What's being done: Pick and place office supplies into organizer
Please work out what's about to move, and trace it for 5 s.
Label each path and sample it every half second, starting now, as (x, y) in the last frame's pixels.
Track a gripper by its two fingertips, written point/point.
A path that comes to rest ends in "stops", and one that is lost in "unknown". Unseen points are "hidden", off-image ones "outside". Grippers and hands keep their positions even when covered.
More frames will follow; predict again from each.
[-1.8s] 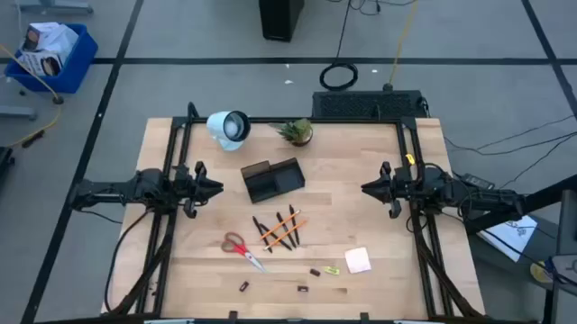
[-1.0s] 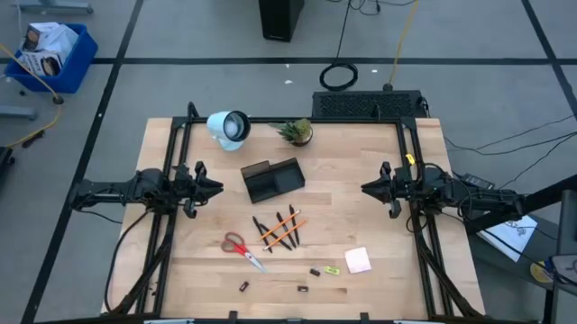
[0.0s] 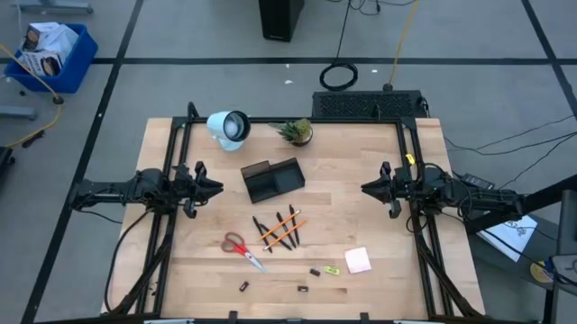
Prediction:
robot's left gripper: (225, 186)/(224, 189) (225, 186)/(224, 189) (225, 186)/(224, 189) (225, 185)/(224, 189) (221, 178)/(221, 182) (218, 172)/(217, 176) (210, 166)/(209, 170) (213, 168)/(213, 171) stops
robot's right gripper: (360, 193)/(359, 190) (360, 193)/(359, 190) (360, 192)/(360, 189) (359, 194)/(358, 191) (360, 217)/(360, 216) (330, 264)/(330, 264) (319, 277)/(319, 277) (320, 276)/(321, 265) (315, 276)/(317, 265) (313, 277)/(313, 267) (313, 275)/(313, 274)

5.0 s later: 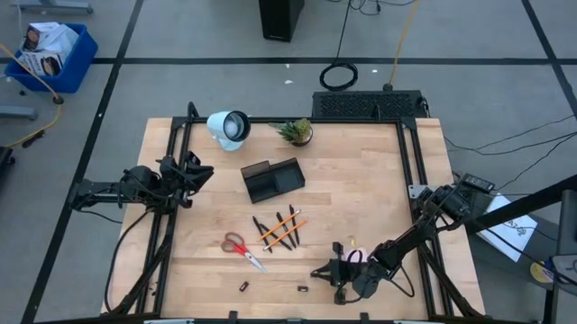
small black eraser: (315, 274) (310, 267) (298, 247) (285, 228) (277, 218) (276, 208) (276, 193) (269, 189) (263, 188) stops
robot's left gripper: (215, 168)/(214, 172) (215, 168)/(214, 172) (217, 169)/(216, 173) (221, 172)/(220, 175) (234, 184)/(234, 187) (246, 188)/(245, 196) (254, 184)/(253, 193) (243, 177)/(240, 187) (236, 179)/(232, 189) stops
robot's right gripper: (313, 275)/(313, 274) (309, 267)/(309, 267) (296, 246)/(296, 245) (285, 228)/(285, 228) (278, 217)/(278, 216) (278, 206)/(278, 206) (279, 190)/(279, 190) (264, 189)/(264, 189) (263, 184)/(264, 184) (261, 190)/(263, 184) (258, 208)/(260, 199)

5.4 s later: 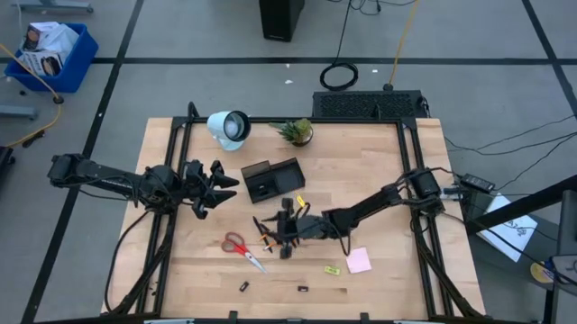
small black eraser: (303, 289) (303, 289) (303, 289) (303, 289) (303, 289) (303, 289) (303, 289) (303, 289) (302, 287) (296, 275) (282, 248)
robot's right gripper: (261, 230)/(261, 220) (272, 255)/(270, 245) (290, 296)/(285, 286) (299, 301)/(296, 290) (305, 292)/(304, 281) (304, 294)/(304, 284) (303, 295)/(303, 285) (302, 292)/(302, 284) (301, 287)/(301, 287) (295, 276)/(295, 275) (282, 247)/(282, 246)

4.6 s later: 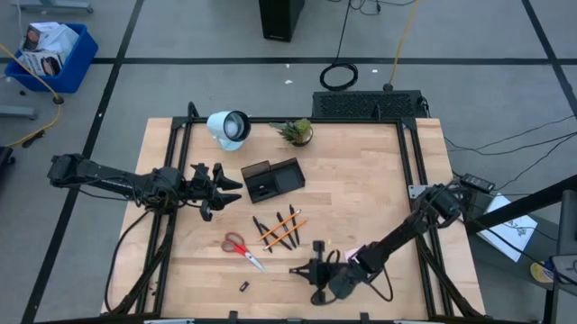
small black eraser: (294, 271) (279, 242) (267, 208) (265, 194) (264, 187) stops
robot's left gripper: (244, 186)/(242, 196) (238, 180)/(236, 190) (230, 175)/(226, 185) (231, 176)/(228, 186) (232, 177)/(228, 187) (232, 177)/(229, 187) (232, 178)/(229, 187) (233, 179)/(230, 189) (234, 180)/(232, 190) (242, 198)/(241, 207) (243, 232)/(241, 241)
robot's right gripper: (293, 270)/(293, 270) (278, 242)/(278, 241) (267, 204)/(267, 204) (268, 184)/(268, 184) (269, 185)/(269, 184) (270, 182)/(270, 182) (269, 185)/(270, 182) (268, 197)/(269, 193) (267, 222)/(267, 218) (276, 237)/(276, 232) (293, 237)/(293, 232)

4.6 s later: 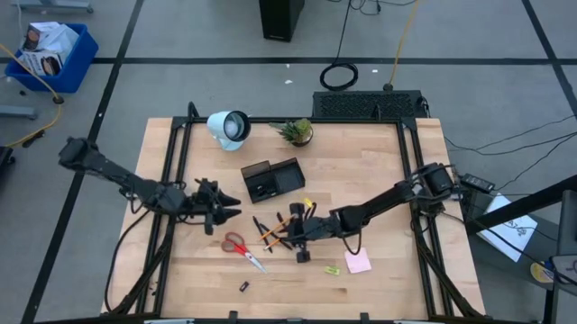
small black eraser: (243, 286) (243, 286) (243, 286) (243, 286) (243, 286) (244, 286) (245, 286) (251, 275) (258, 245) (261, 207) (258, 188)
robot's left gripper: (242, 203)/(241, 212) (245, 242)/(242, 251) (252, 262)/(254, 271) (256, 280)/(260, 290) (242, 282)/(249, 291) (239, 281)/(246, 289) (242, 283)/(246, 287) (249, 278)/(250, 279) (257, 244)/(258, 245) (260, 204)/(260, 204) (253, 185)/(253, 185)
robot's right gripper: (279, 238)/(278, 234) (298, 235)/(298, 231) (302, 237)/(302, 232) (312, 248)/(311, 244) (315, 250)/(314, 246) stops

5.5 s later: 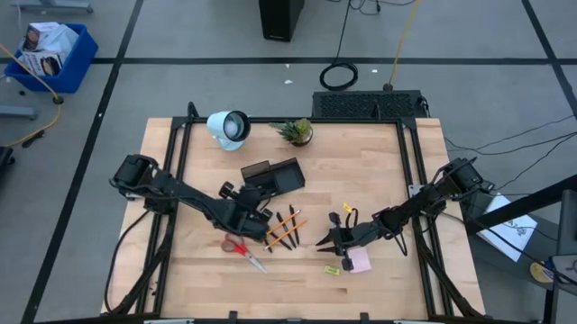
robot's left gripper: (254, 190)/(255, 191) (255, 187)/(256, 188) (257, 190)/(260, 192) (268, 208)/(271, 211) (281, 240)/(282, 244) (282, 275)/(280, 280) (257, 230)/(256, 235) (258, 228)/(257, 232) stops
robot's right gripper: (317, 250)/(316, 246) (317, 251)/(316, 247) (317, 251)/(316, 247) (318, 253)/(317, 249) (318, 257)/(316, 252) (320, 264)/(319, 260) (324, 278)/(323, 273) (334, 274)/(333, 265) stops

